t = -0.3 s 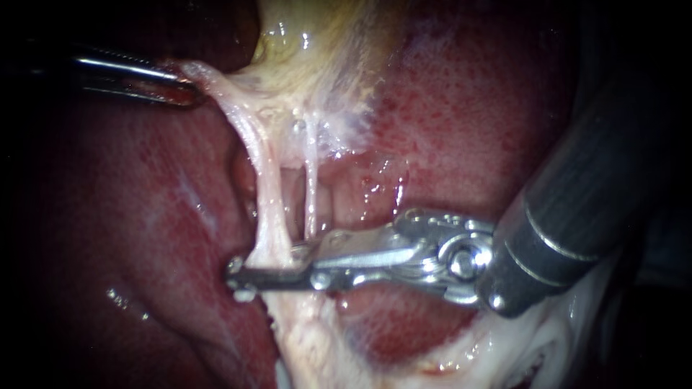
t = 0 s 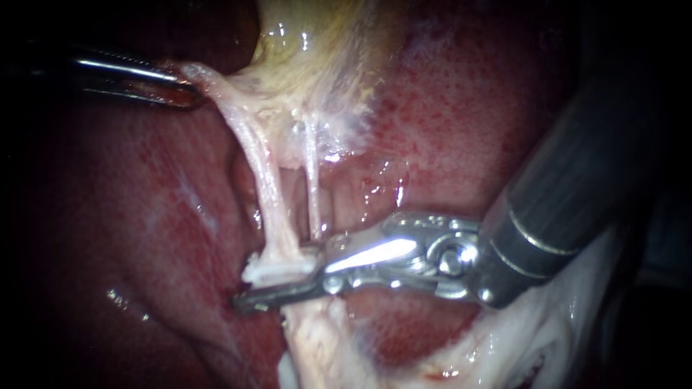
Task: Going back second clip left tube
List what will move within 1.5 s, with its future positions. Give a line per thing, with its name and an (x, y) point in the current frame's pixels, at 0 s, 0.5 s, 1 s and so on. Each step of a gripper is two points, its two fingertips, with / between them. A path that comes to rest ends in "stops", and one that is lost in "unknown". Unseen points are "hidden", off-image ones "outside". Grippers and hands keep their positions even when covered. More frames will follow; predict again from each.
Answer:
white surgical clip: (279, 268) (278, 268) (289, 275) (297, 280)
gallbladder with two pale tubes: (301, 96) (301, 96) (309, 100) (316, 104)
left gripper: (197, 80)/(200, 100) (195, 81)/(197, 102) (211, 95)/(213, 115) (224, 106)/(226, 126)
right gripper: (251, 259)/(236, 304) (316, 224)/(308, 285) (373, 203)/(370, 272) (418, 187)/(419, 261)

